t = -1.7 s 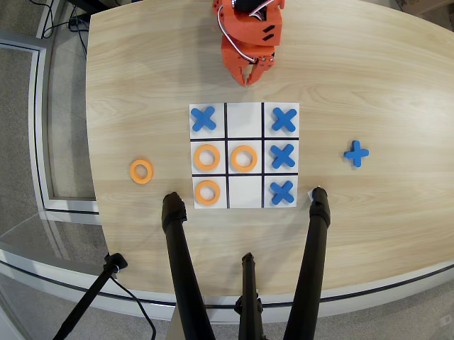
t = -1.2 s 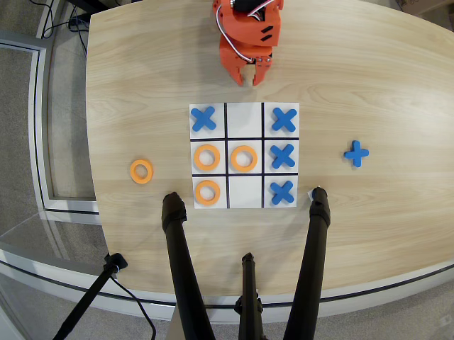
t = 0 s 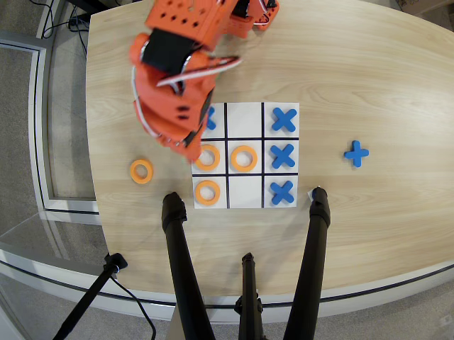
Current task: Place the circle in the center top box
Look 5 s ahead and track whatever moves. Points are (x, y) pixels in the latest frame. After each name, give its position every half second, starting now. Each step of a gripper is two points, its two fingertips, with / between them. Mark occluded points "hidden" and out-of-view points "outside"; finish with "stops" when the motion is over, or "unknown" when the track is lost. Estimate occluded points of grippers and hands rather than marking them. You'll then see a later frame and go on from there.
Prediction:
orange ring: (141, 171) (142, 171) (142, 170) (143, 170) (145, 159) hidden hidden hidden (147, 169) hidden (142, 161)
gripper: (171, 145)/(187, 156) (146, 183)/(159, 194) (136, 185)/(147, 196) (139, 177)/(149, 187) (149, 158)/(160, 169) (145, 181)/(155, 192) (141, 173)/(151, 184) (156, 169)/(166, 180) (151, 180)/(160, 192) (138, 169)/(148, 180) (150, 160)/(152, 161)

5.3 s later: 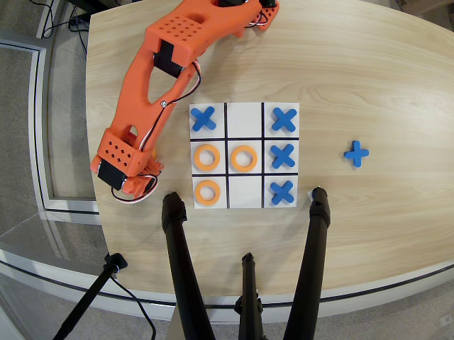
orange ring: (145, 155) hidden hidden hidden (245, 195) (243, 190) (248, 191) (247, 192) stops
gripper: (154, 156)/(156, 158) (166, 179)/(168, 181) (230, 183)/(233, 185) (265, 200)/(268, 201) (254, 201)/(256, 201) (250, 195)/(252, 196) (255, 196)/(257, 197) (255, 197)/(257, 198) (251, 198)/(253, 199) (250, 197)/(255, 199) (254, 206)/(261, 210)

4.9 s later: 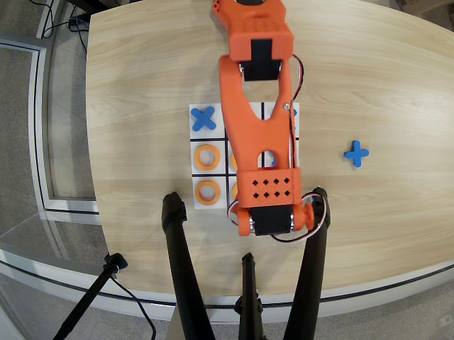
gripper: (254, 202)/(260, 205) (231, 195)/(239, 200) (249, 111)/(257, 113) (250, 94)/(253, 94) (224, 79)/(224, 79) (177, 32)/(177, 32) (177, 21)/(177, 21) stops

